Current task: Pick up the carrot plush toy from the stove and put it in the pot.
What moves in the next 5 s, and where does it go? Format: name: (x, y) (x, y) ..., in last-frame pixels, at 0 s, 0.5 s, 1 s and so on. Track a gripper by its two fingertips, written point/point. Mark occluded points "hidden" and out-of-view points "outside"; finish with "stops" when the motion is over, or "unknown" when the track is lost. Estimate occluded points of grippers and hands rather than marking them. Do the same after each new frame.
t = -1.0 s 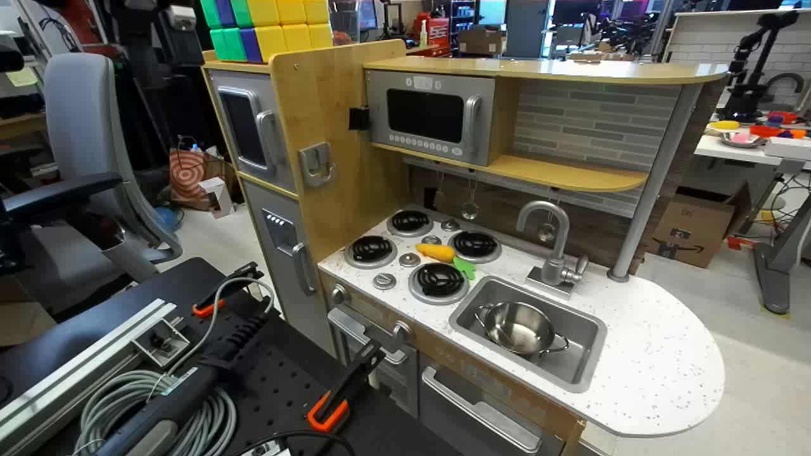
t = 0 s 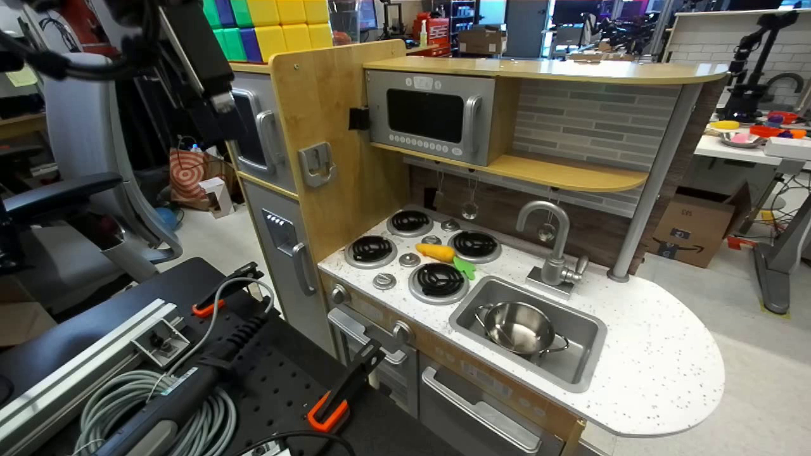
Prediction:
gripper: (238, 136)/(218, 139) (326, 192)/(313, 190) (325, 199)/(320, 190) (319, 281)/(330, 253) (346, 335)/(341, 304) (348, 333)/(342, 302) (351, 336)/(344, 304) (386, 291)/(365, 258) (430, 236)/(407, 207) (450, 227)/(431, 203) (445, 242)/(429, 218)

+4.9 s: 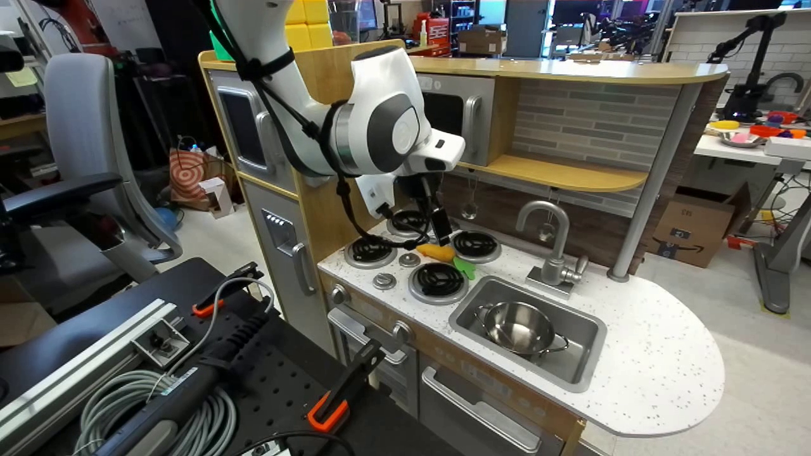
orange carrot plush toy with green leaves: (445, 256) (445, 256) (445, 256) (445, 256) (445, 256) (447, 253) (472, 261) (506, 287) (511, 300) (511, 325) (516, 328)
gripper: (444, 242)/(428, 218) (441, 245)/(431, 218) (431, 243)/(432, 215) (433, 255)/(438, 230) (432, 259)/(439, 239) (436, 253)/(438, 248) (454, 256)/(455, 254) (495, 287)/(496, 284) (497, 298)/(498, 295) (501, 309)/(505, 291) (492, 299)/(491, 266)

